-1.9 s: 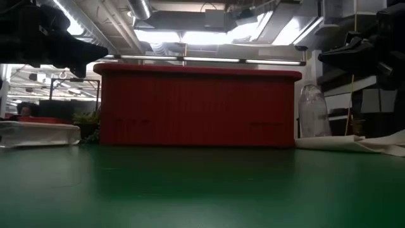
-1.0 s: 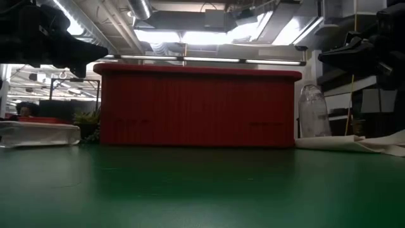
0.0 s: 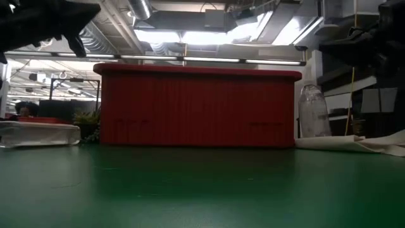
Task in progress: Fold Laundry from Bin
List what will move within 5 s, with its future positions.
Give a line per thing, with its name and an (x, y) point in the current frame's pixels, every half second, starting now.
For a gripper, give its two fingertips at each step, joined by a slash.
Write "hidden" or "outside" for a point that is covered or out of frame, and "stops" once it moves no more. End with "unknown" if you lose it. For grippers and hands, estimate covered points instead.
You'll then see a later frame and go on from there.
black garment: hidden hidden hidden hidden hidden hidden hidden hidden (185, 92) (189, 64) (186, 48)
left gripper: (100, 9)/(99, 6) (106, 11)/(101, 1) (144, 8)/(132, 2) (177, 28)/(159, 29) (185, 64)/(166, 65) (184, 85)/(165, 85) (183, 95)/(167, 95) (178, 93)/(173, 94) (186, 62)/(183, 63) (197, 12)/(193, 12) outside
right gripper: (318, 49)/(320, 46) (320, 32)/(322, 29) (317, 38)/(320, 35) (317, 38)/(319, 35) (316, 41)/(319, 38) (316, 45)/(318, 42) (316, 45)/(318, 42) (316, 45)/(318, 42) (316, 40)/(319, 38) (317, 33)/(320, 31) outside

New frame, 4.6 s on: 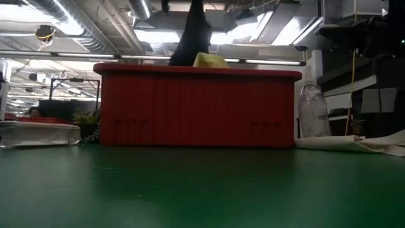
black garment: (190, 57) (185, 46) (184, 40) (184, 39) (184, 39) (185, 38) (185, 38) (188, 35) (192, 32) (232, 33) (240, 48)
right gripper: (318, 32)/(320, 29) outside outside outside outside outside (208, 19)/(206, 10) (213, 7)/(212, 3) outside outside outside

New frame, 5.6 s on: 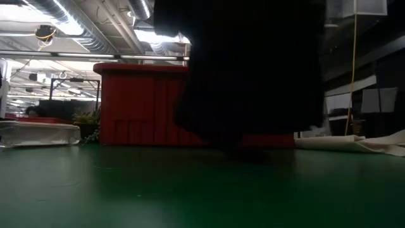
black garment: (250, 67) (258, 61) (250, 83) (238, 112) (232, 129) (235, 127) (239, 125) (236, 124) (224, 124) (213, 124) (202, 133)

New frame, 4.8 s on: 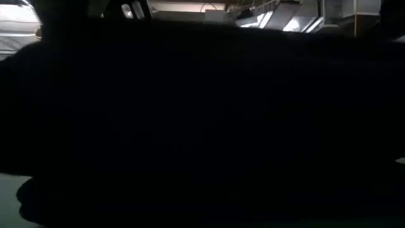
black garment: (206, 124) (196, 147) (187, 170) (187, 170) (187, 170) (187, 170) (189, 172) (193, 173) (206, 166) (210, 164) (211, 162)
left gripper: (68, 60)/(73, 60) (106, 89)/(112, 90) (144, 118)/(151, 120) (173, 107)/(176, 108) (178, 117)/(180, 120) (175, 125)/(176, 128) (171, 127)/(173, 130) (165, 131)/(167, 133) (147, 137)/(150, 138) (147, 122)/(151, 122) (152, 100)/(156, 101)
right gripper: outside outside (384, 111)/(404, 109) (386, 135)/(404, 127) (378, 133)/(404, 128) (378, 134)/(404, 129) (375, 137)/(402, 133) (370, 141)/(398, 139) (358, 149)/(386, 150) (362, 146)/(390, 146) (369, 141)/(396, 138)

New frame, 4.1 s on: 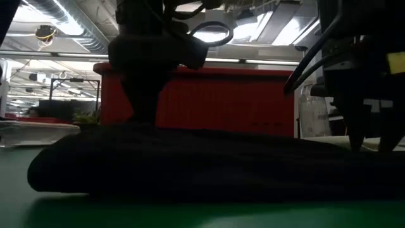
black garment: (209, 165) (210, 163) (211, 162) (212, 161) (213, 162) (215, 156) (200, 145) (204, 157) (206, 161) stops
left gripper: (144, 139)/(147, 139) (148, 117)/(152, 118) (153, 96)/(157, 96) (157, 75)/(162, 75) (91, 172)/(103, 165) (86, 150)/(98, 148) (115, 86)/(125, 85) (127, 86)/(136, 84) (165, 95)/(171, 93) (197, 105)/(203, 103) (191, 107)/(196, 104)
right gripper: (356, 151)/(384, 152) (363, 145)/(391, 144) (371, 140)/(398, 136) (378, 134)/(404, 128) (385, 153)/(404, 147) (369, 148)/(402, 134) (360, 135)/(394, 137) (357, 134)/(396, 136) (358, 132)/(396, 133) (357, 129)/(397, 132) (365, 130)/(402, 133)

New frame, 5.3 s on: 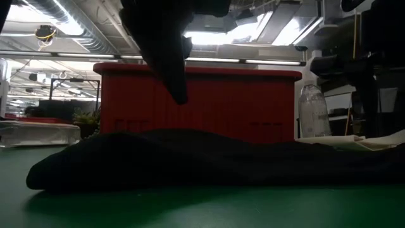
black garment: (206, 161) (206, 161) (204, 161) (197, 161) (193, 162) (184, 156) (242, 136) (286, 128) (297, 131) (300, 136) (304, 142)
left gripper: (180, 104)/(185, 102) (179, 112)/(185, 109) (173, 124)/(179, 120) (143, 151)/(148, 146) (133, 151)/(137, 148) (134, 106)/(139, 105) (206, 60)/(210, 57) (247, 57)/(253, 52) (263, 70)/(272, 62) (274, 85)/(287, 73) (285, 100)/(302, 85)
right gripper: (370, 129)/(404, 130) (368, 133)/(404, 132) (366, 137)/(404, 134) (366, 138)/(404, 134) (362, 137)/(403, 134) (365, 138)/(404, 134) (365, 138)/(404, 134) (361, 135)/(401, 134) (359, 129)/(399, 128) (357, 123)/(397, 121) (356, 117)/(396, 114)

